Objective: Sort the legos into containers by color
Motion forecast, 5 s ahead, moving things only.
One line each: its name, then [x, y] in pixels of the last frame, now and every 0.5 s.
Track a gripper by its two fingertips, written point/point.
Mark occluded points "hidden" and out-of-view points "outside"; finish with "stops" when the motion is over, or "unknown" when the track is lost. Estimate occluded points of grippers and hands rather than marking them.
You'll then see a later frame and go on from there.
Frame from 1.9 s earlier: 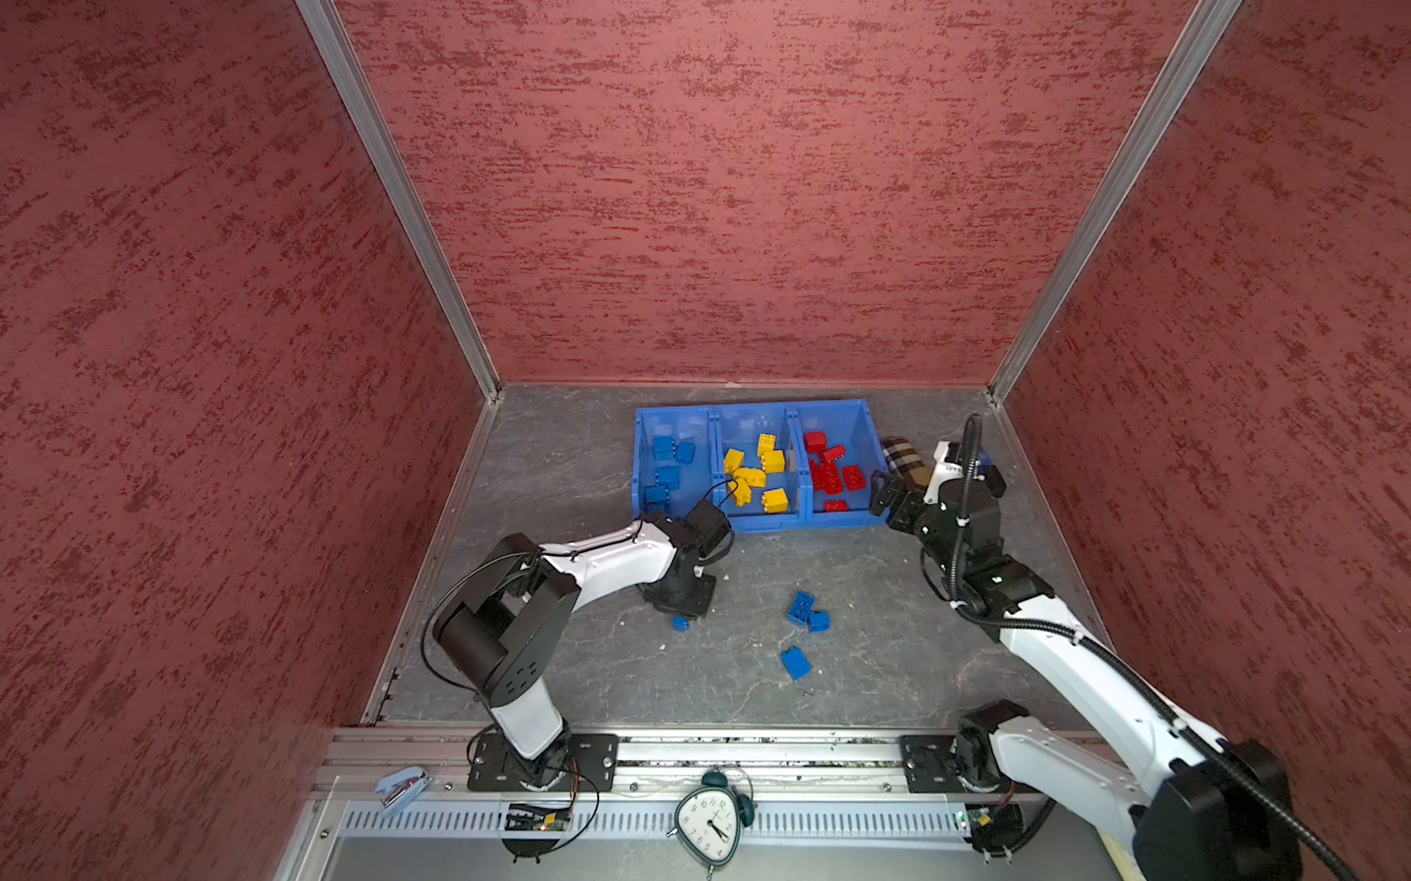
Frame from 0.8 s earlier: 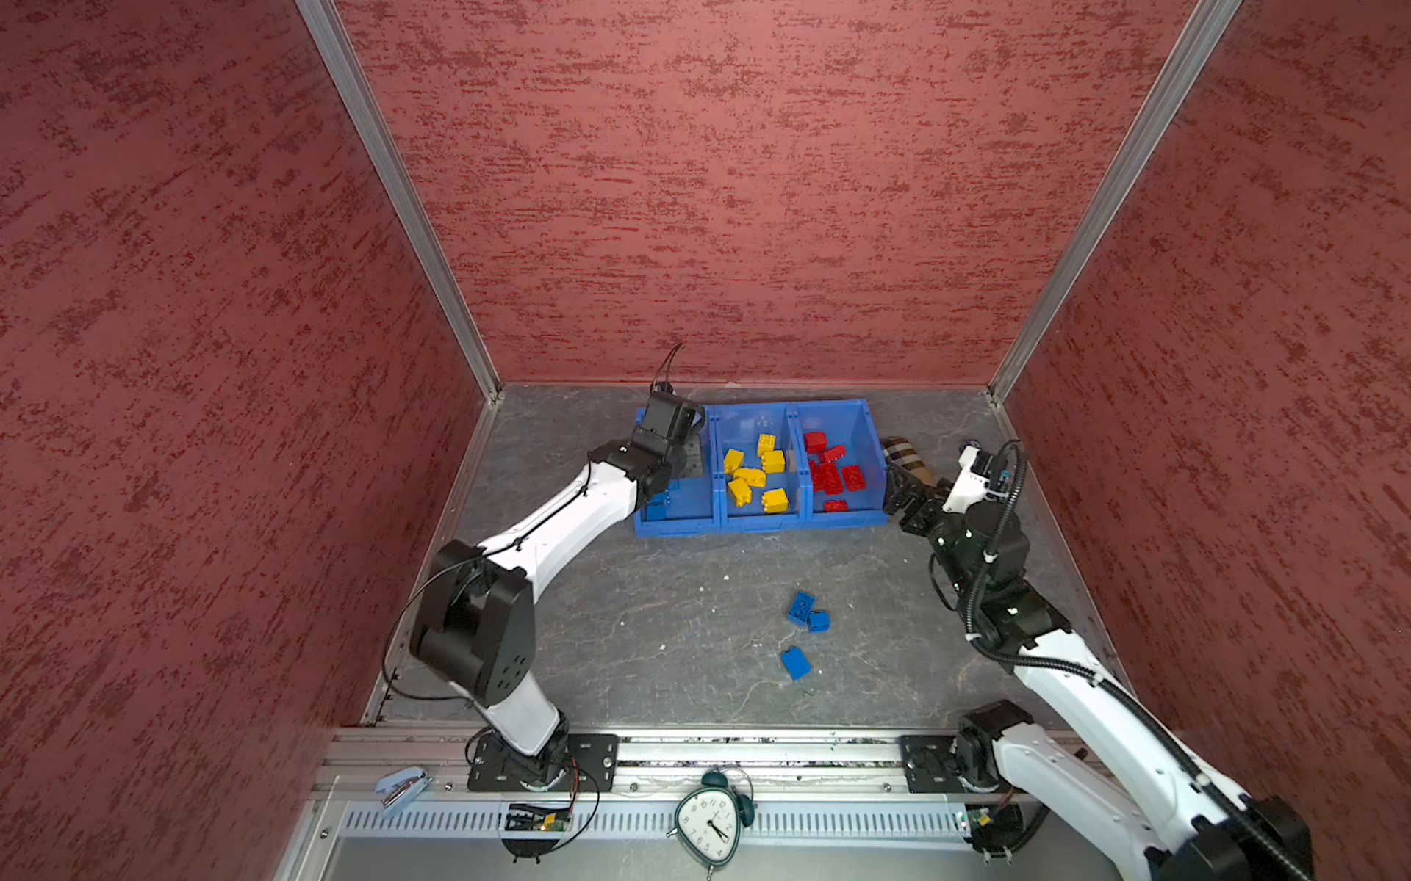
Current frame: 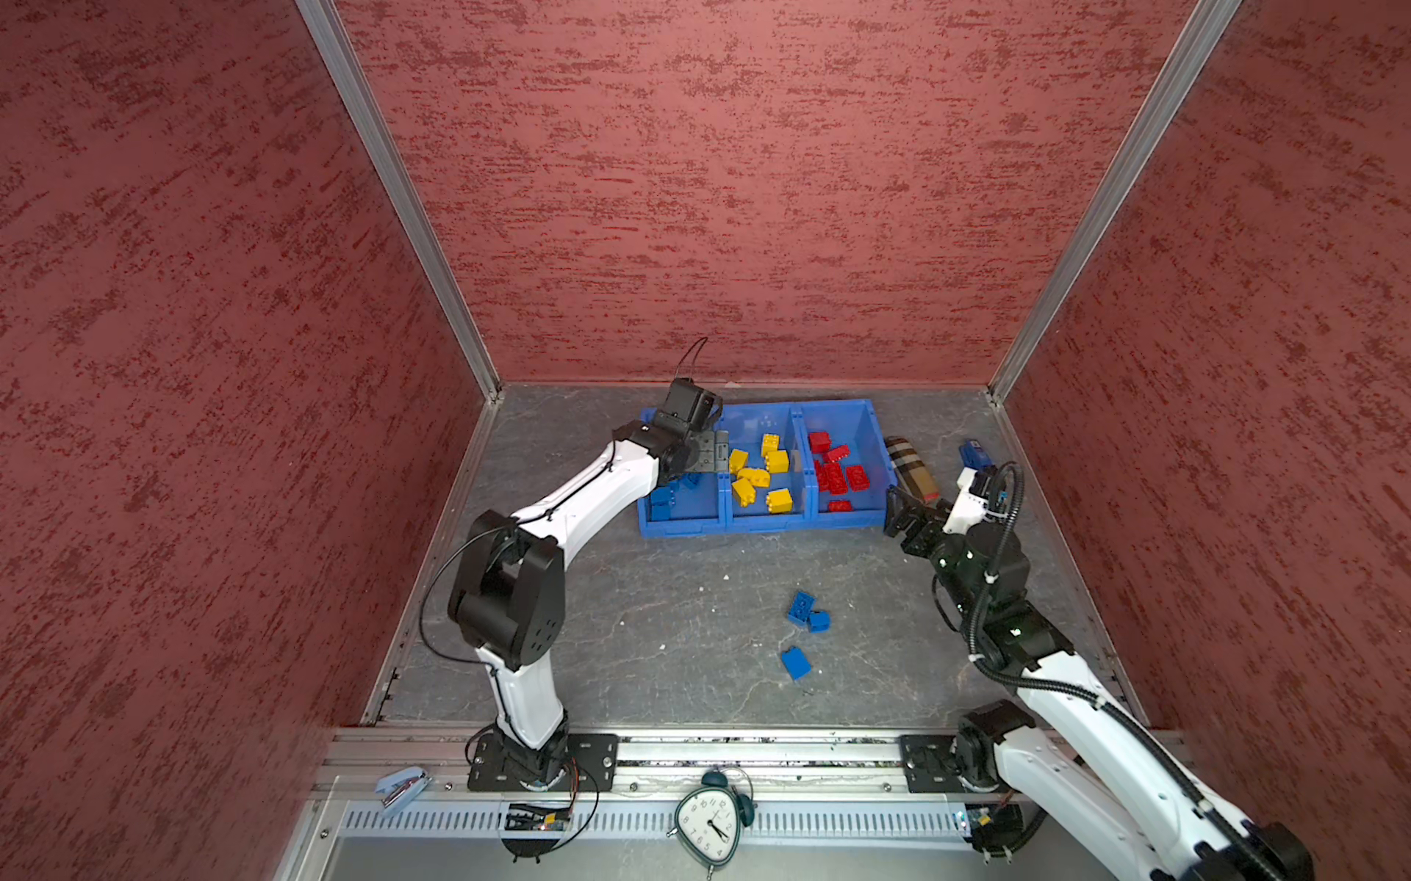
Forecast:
blue lego brick: [800, 606] [800, 606] [800, 606] hidden hidden hidden hidden hidden hidden [705, 491] [705, 491]
robot's left gripper: [666, 450]/[718, 450] [738, 506]/[789, 533] [776, 606]/[802, 638] [787, 593]/[812, 623] [788, 595]/[800, 609] [735, 588]/[749, 599] [683, 482]/[700, 484] [685, 466]/[702, 466] [665, 472]/[720, 476] [750, 569]/[791, 609] [813, 583]/[839, 618]
robot's right gripper: [888, 489]/[936, 503] [870, 519]/[914, 538] [886, 527]/[930, 553] [895, 528]/[939, 556] [892, 529]/[938, 555] [838, 534]/[882, 539] [813, 503]/[852, 510] [839, 496]/[880, 508] [849, 505]/[893, 521] [878, 547]/[926, 571] [912, 565]/[957, 596]

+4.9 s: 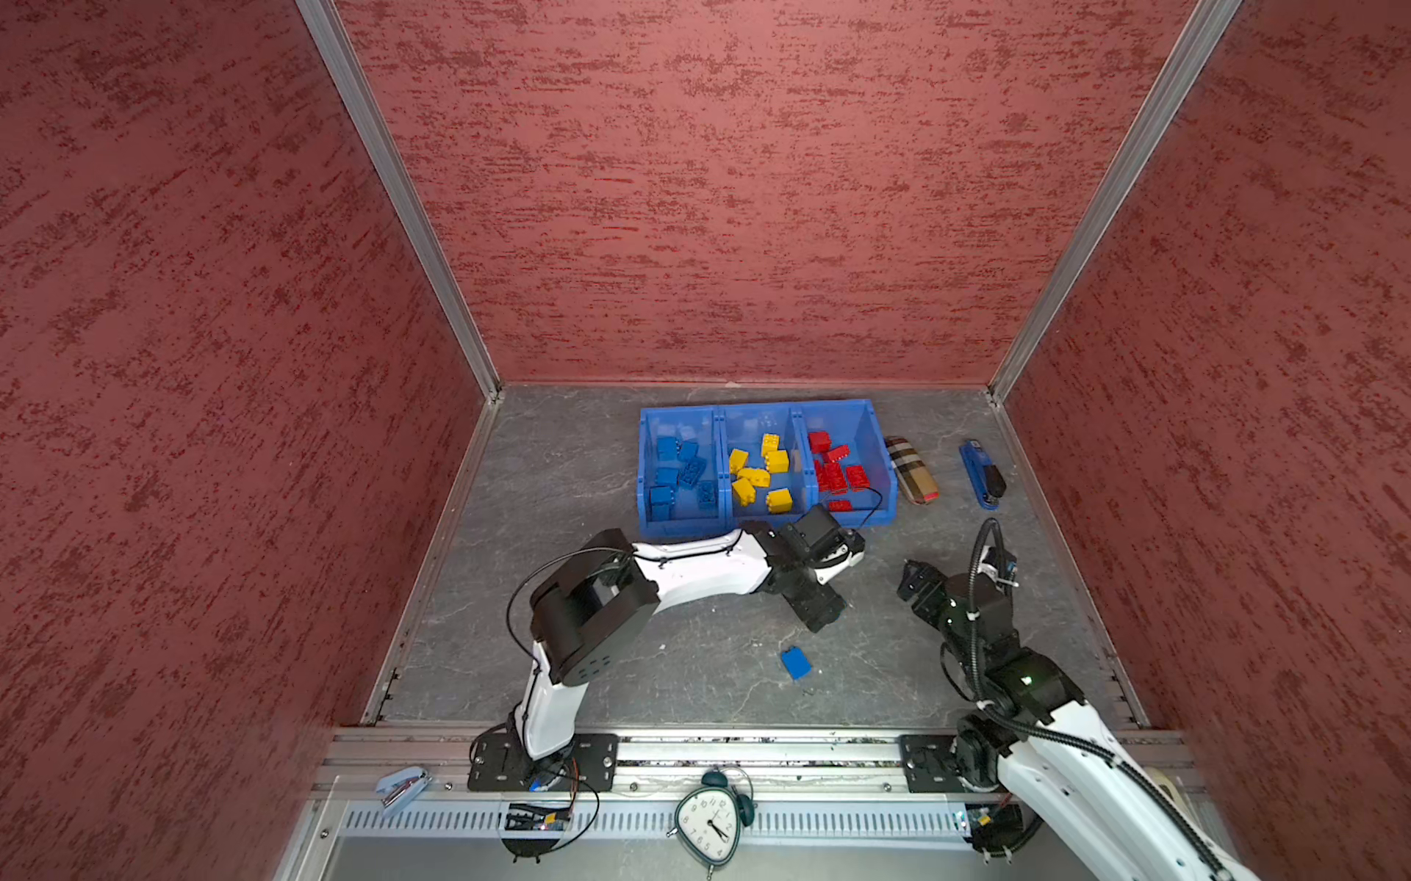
robot's left gripper: [808, 584]/[835, 619] [829, 598]/[842, 628] [828, 602]/[836, 619] [780, 571]/[790, 580] [704, 498]/[716, 500] [678, 469]/[690, 468] [675, 487]/[706, 492] [698, 497]/[751, 519] [782, 614]/[814, 664] [774, 645]/[795, 686] [782, 651]/[799, 687]
robot's right gripper: [907, 565]/[952, 596] [916, 565]/[961, 597] [911, 567]/[959, 597] [845, 559]/[888, 564] [787, 570]/[824, 552] [798, 546]/[843, 534] [811, 546]/[858, 537] [837, 546]/[886, 547] [895, 568]/[944, 592] [903, 572]/[953, 598] [903, 574]/[953, 600]

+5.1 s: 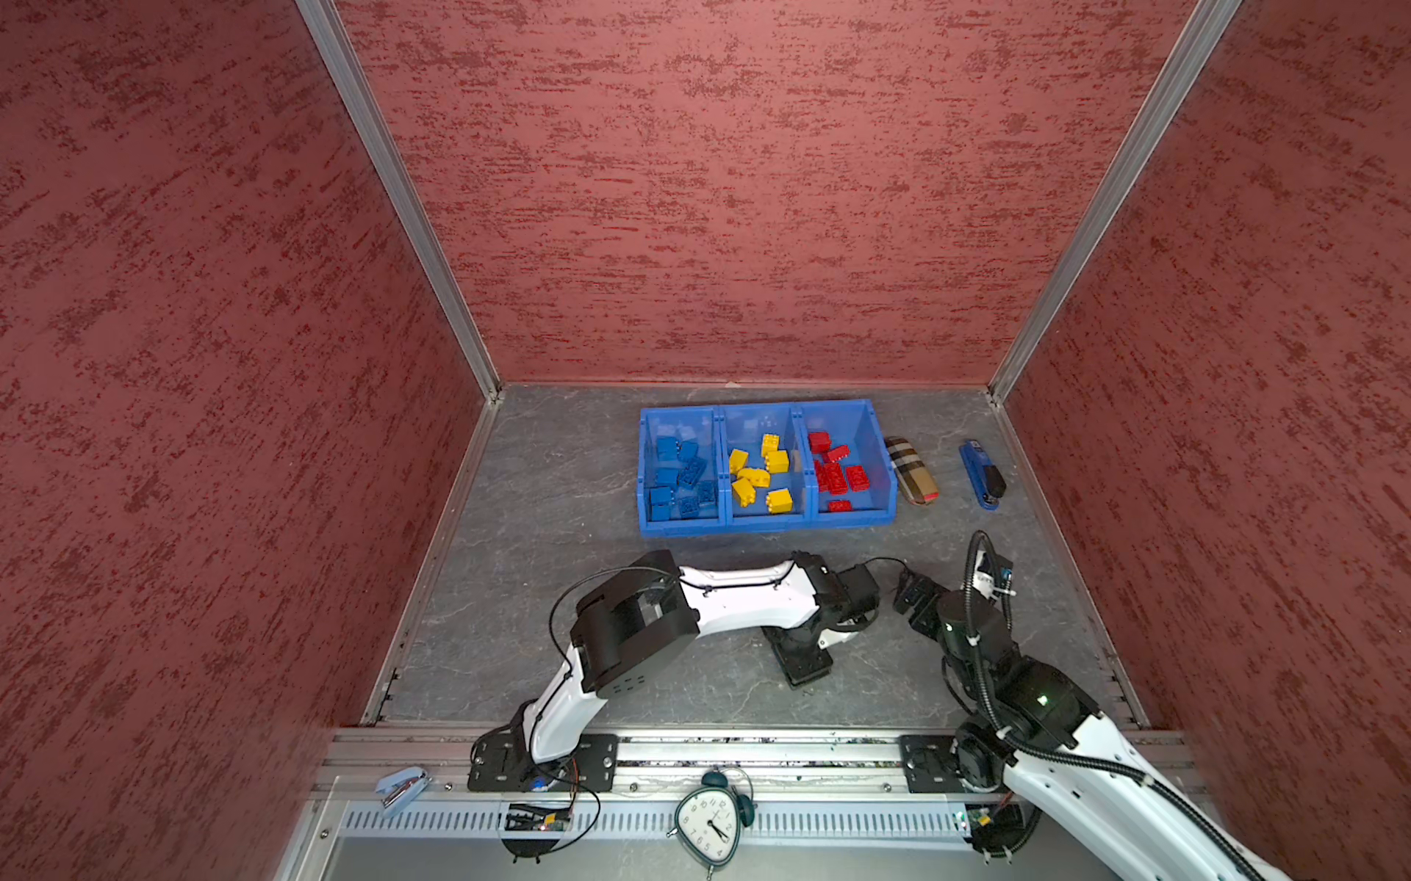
robot's left gripper: [782, 651]/[799, 686] [783, 654]/[796, 676] [743, 614]/[759, 632] [678, 485]/[700, 488] [691, 443]/[711, 443] [680, 441]/[719, 443] [670, 433]/[714, 438] [603, 450]/[655, 443] [587, 481]/[637, 467] [577, 482]/[627, 467] [490, 533]/[544, 506]
robot's right gripper: [902, 574]/[952, 599] [902, 573]/[952, 598] [847, 575]/[897, 582] [785, 529]/[830, 518] [809, 513]/[859, 508] [818, 510]/[871, 509] [829, 504]/[881, 507] [867, 509]/[916, 524] [859, 493]/[891, 498] [853, 471]/[895, 477] [935, 489]/[990, 510]

